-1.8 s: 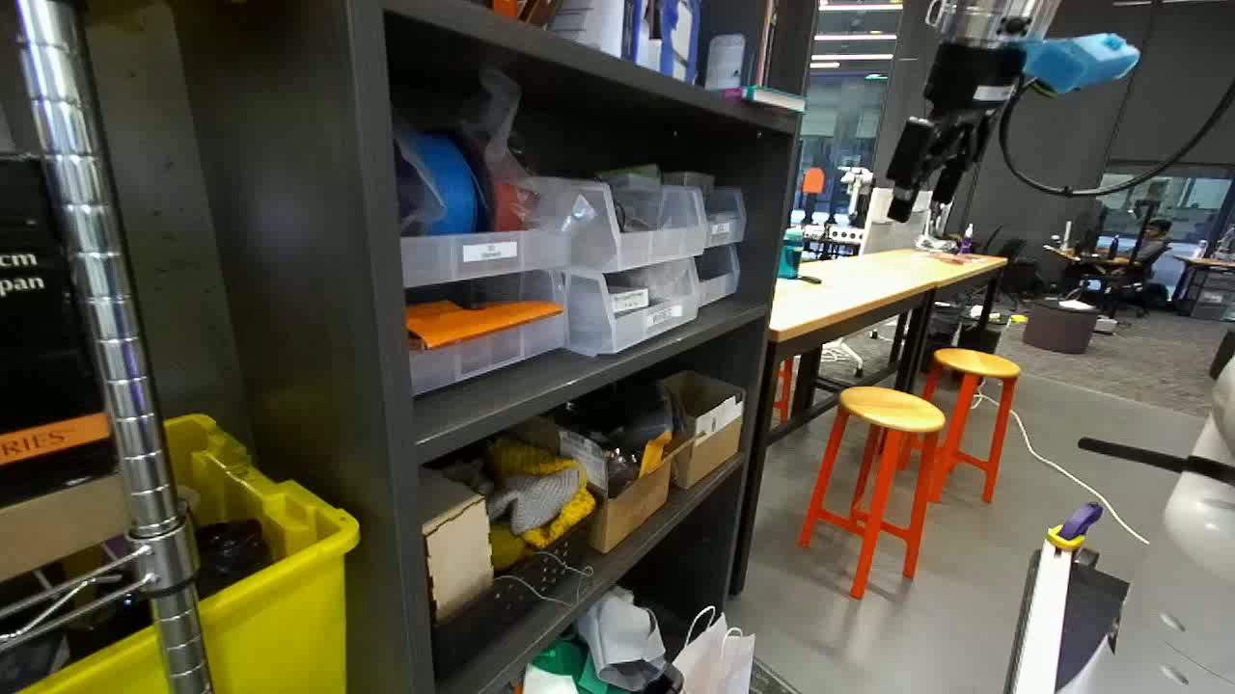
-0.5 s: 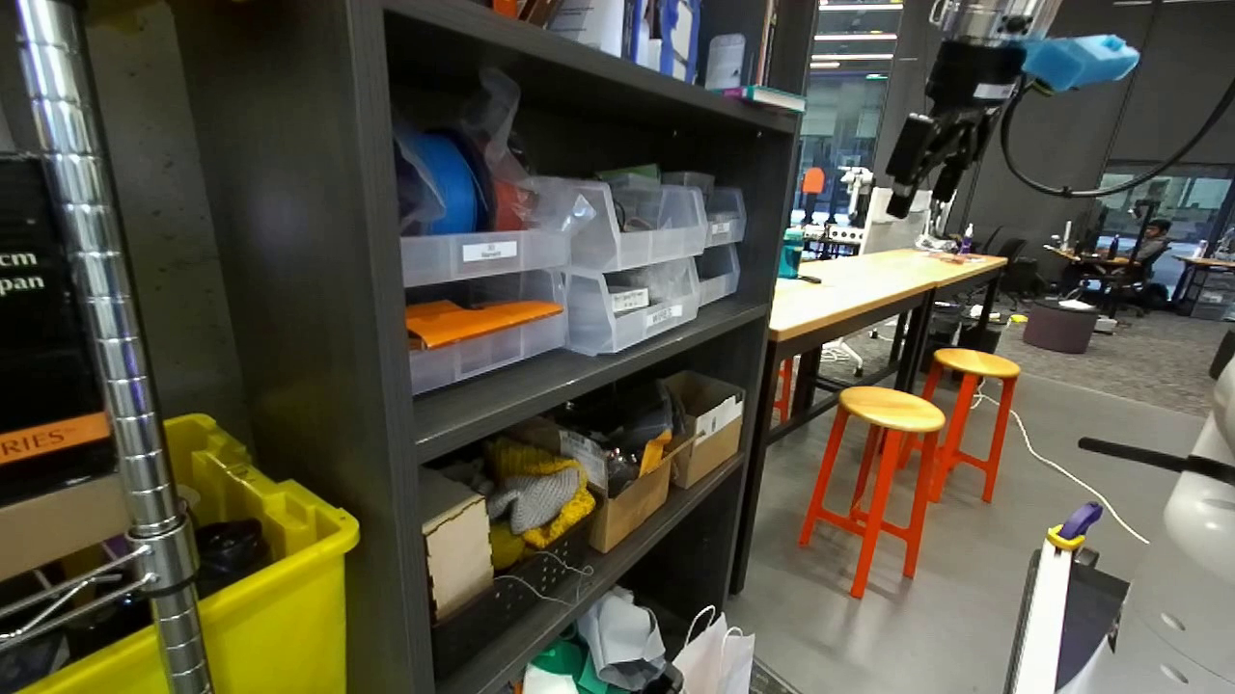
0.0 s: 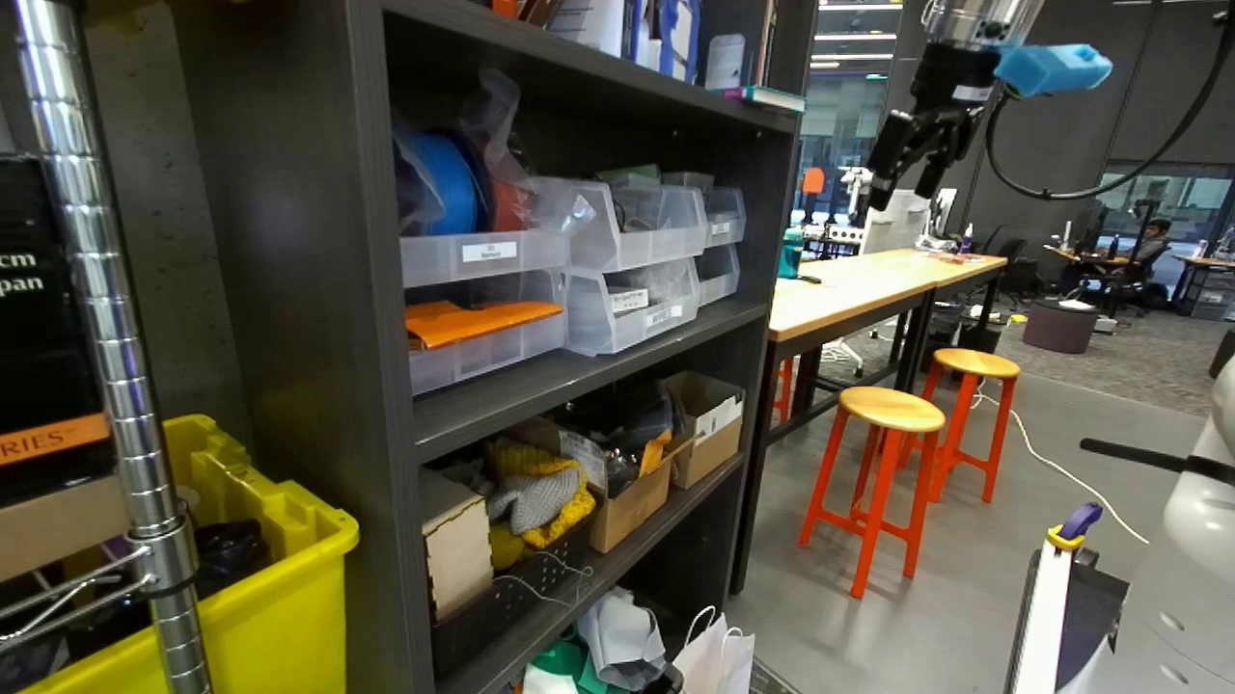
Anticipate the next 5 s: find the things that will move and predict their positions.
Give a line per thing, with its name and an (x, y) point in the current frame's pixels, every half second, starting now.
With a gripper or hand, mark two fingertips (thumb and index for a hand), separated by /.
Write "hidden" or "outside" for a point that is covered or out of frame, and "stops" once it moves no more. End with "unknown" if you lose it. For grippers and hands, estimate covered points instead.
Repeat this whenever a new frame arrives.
gripper: (917, 198)/(875, 210) (899, 186)/(853, 194) (883, 161)/(835, 160) (857, 130)/(810, 123) (833, 113)/(786, 102) (826, 88)/(780, 76) (840, 81)/(794, 71) (843, 94)/(798, 82) (835, 105)/(791, 91) (833, 92)/(789, 79) (828, 91)/(786, 75)

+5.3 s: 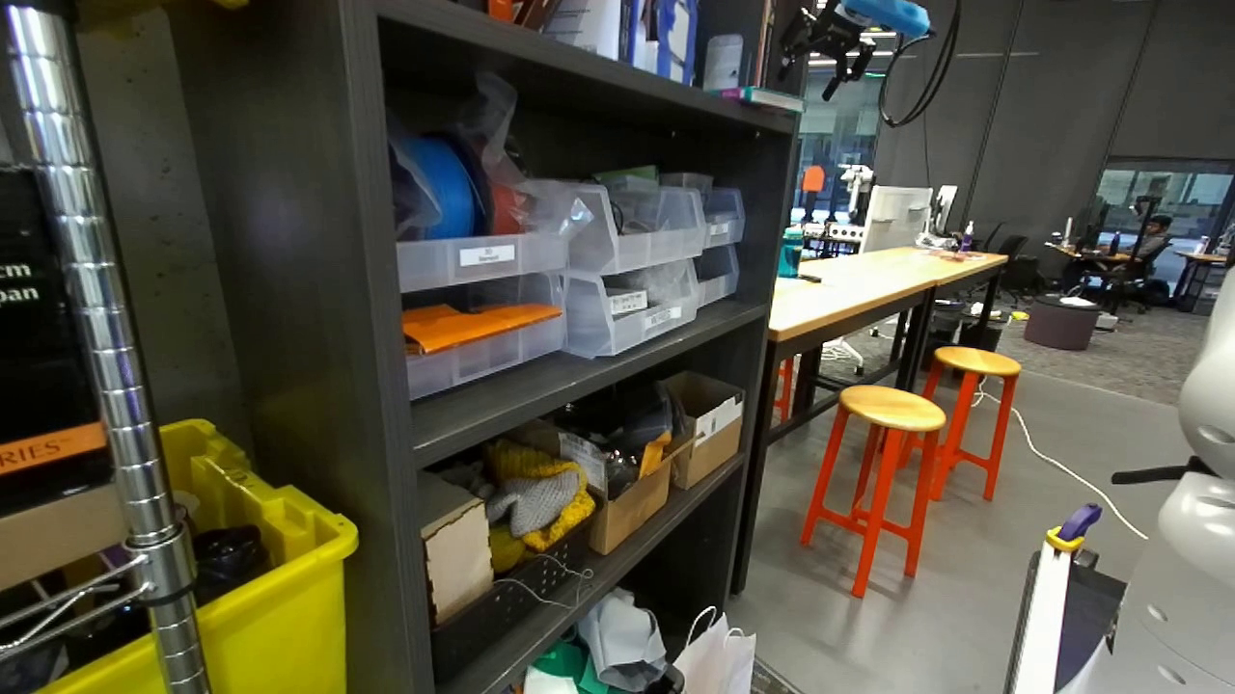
gripper: (823, 99)/(781, 82) (816, 104)/(775, 87) (813, 104)/(772, 87) (810, 104)/(770, 87) (801, 102)/(761, 83) (798, 102)/(759, 82) (795, 96)/(755, 76) (792, 96)/(753, 76) (792, 90)/(753, 70) (795, 91)/(756, 71) (805, 98)/(765, 81)

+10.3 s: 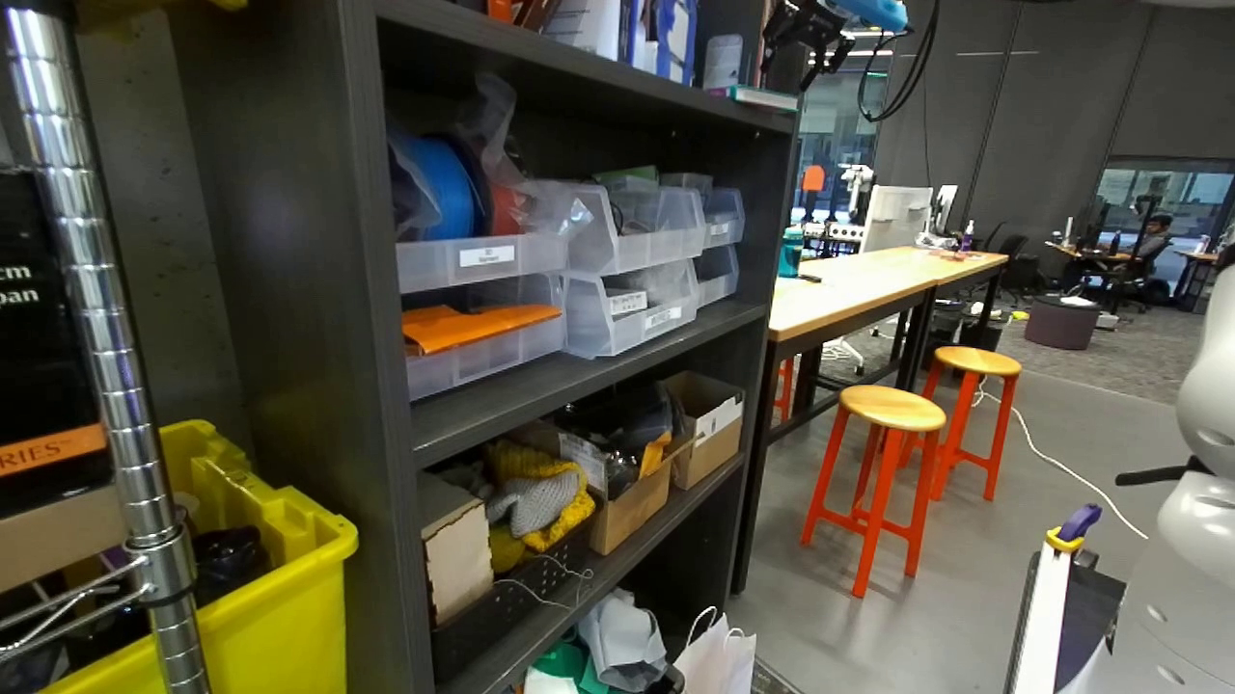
gripper: (801, 89)/(765, 72) (819, 79)/(778, 59) (838, 92)/(799, 67) (832, 97)/(798, 64) (825, 103)/(796, 64) (810, 100)/(782, 60) (814, 99)/(785, 59) (816, 99)/(789, 59) (805, 101)/(781, 59) stops

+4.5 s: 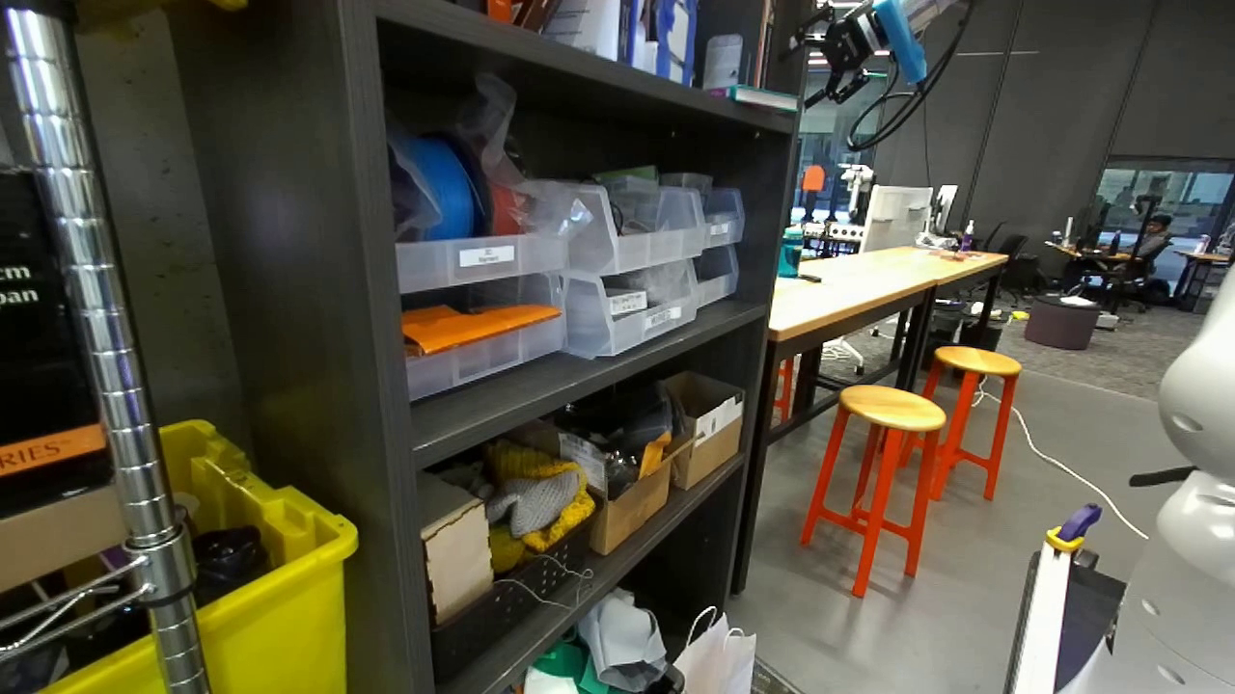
human hand: outside outside outside (1231, 184)/(1233, 173) (1225, 175)/(1232, 165) (1225, 168)/(1232, 159) (1230, 168)/(1233, 158) (1223, 181)/(1232, 171) (1207, 193)/(1219, 183) (1166, 200)/(1174, 190) (1152, 204)/(1150, 195)
gripper: (804, 104)/(779, 63) (804, 104)/(779, 63) (804, 104)/(779, 63) (804, 104)/(779, 63) (804, 104)/(779, 63) (803, 107)/(778, 66) (801, 97)/(777, 55) (814, 79)/(791, 33) (840, 74)/(820, 26) (849, 79)/(838, 26) (853, 87)/(848, 34)

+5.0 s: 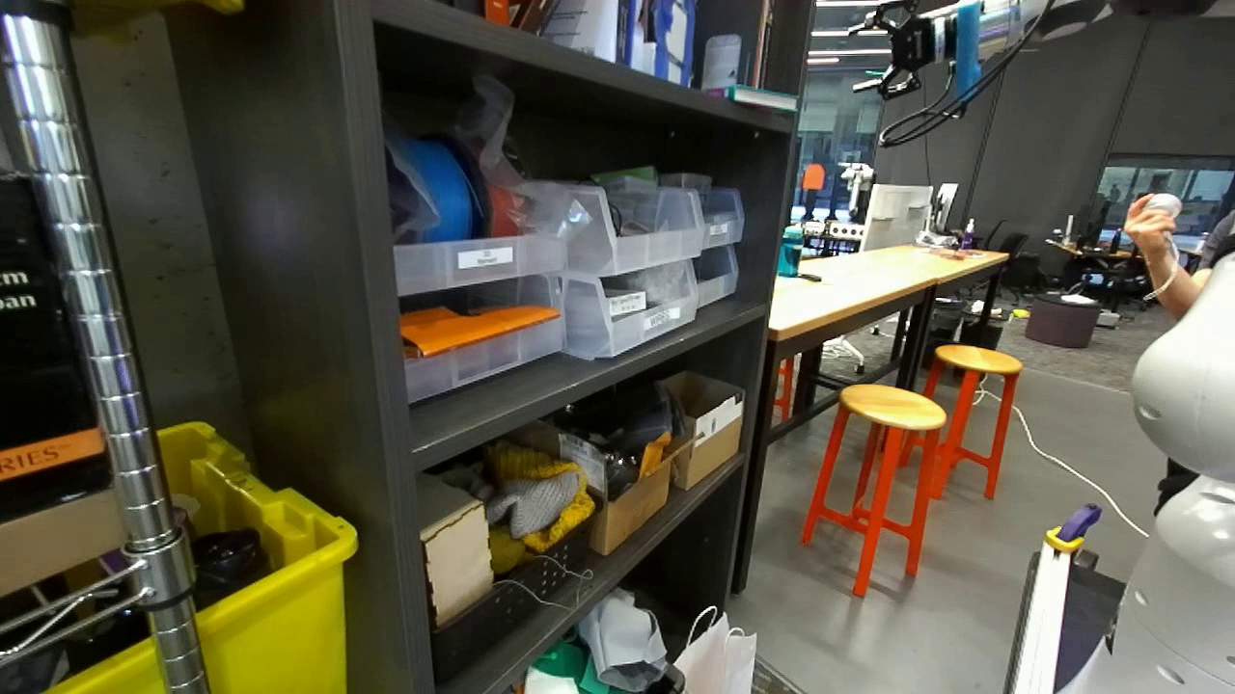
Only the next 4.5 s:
human hand: (1152, 204)/(1150, 195) (1145, 204)/(1139, 195) (1163, 196)/(1162, 186) (1183, 187)/(1187, 177) (1188, 187)/(1194, 177) (1194, 194)/(1196, 183) (1194, 198)/(1198, 186) (1187, 202)/(1189, 190) (1175, 202)/(1177, 193) (1165, 202)/(1166, 191)
gripper: (853, 87)/(848, 34) (832, 104)/(830, 51) (808, 100)/(810, 46) (791, 89)/(795, 33) (787, 82)/(791, 24) (792, 90)/(793, 34) (806, 86)/(804, 30) (810, 93)/(807, 38) (818, 98)/(815, 43) (815, 106)/(812, 53)

